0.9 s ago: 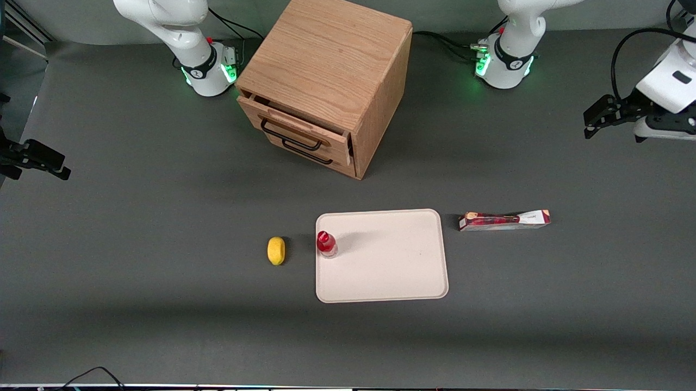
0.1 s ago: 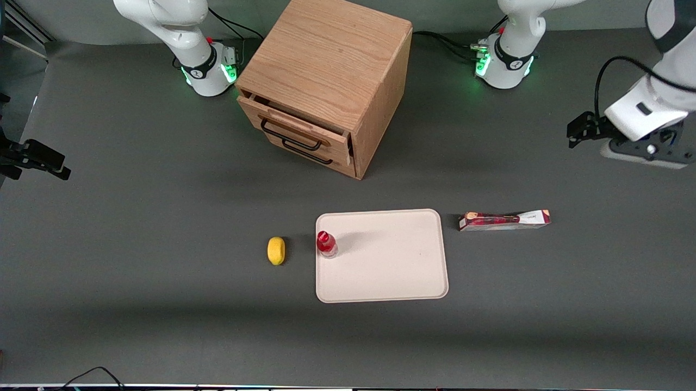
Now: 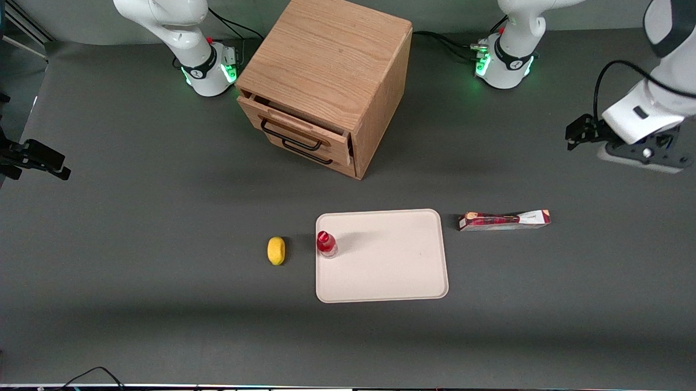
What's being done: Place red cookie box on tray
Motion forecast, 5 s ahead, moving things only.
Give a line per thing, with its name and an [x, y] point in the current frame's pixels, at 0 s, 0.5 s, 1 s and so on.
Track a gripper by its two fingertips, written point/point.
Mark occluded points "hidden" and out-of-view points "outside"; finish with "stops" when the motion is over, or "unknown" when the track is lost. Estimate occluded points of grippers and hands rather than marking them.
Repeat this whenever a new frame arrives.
red cookie box: [503, 220] [503, 220] [503, 220] [503, 220] [503, 220] [504, 221] [511, 223] [511, 216] [486, 217] [449, 230] [431, 238]
gripper: [568, 152]/[611, 163] [547, 193]/[576, 219] [521, 209]/[534, 241] [512, 210]/[520, 240] [505, 206]/[512, 235] [505, 217]/[507, 225] [508, 224]/[508, 226] [522, 210]/[523, 211] [484, 206]/[486, 206] [451, 230]/[452, 230] [431, 236]/[432, 236]

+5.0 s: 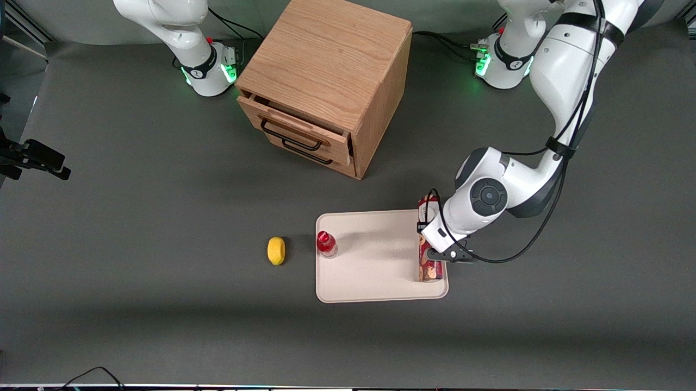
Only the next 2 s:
gripper: [431, 236]/[432, 236] [431, 241]/[440, 242] [425, 245]/[456, 247] [481, 233]/[519, 234] [556, 182]/[601, 183]

